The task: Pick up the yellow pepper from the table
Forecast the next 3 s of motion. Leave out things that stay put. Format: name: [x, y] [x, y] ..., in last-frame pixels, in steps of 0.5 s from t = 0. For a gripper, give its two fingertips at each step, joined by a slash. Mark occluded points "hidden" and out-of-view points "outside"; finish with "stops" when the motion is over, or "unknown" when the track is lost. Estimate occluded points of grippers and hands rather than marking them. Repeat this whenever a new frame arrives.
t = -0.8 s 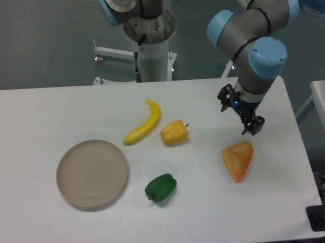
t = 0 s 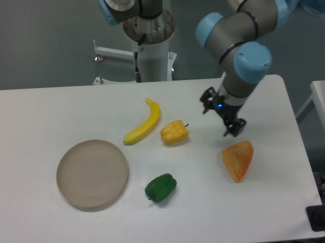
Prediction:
yellow pepper: [174, 133] [174, 133] [174, 133] [174, 133] [180, 128] [195, 122] [206, 122]
gripper: [231, 133]/[211, 113] [194, 131]/[178, 111] [179, 137]/[165, 116] [180, 142]/[167, 123] [177, 132]/[177, 132] [195, 124]/[195, 124] [213, 125]/[212, 124]

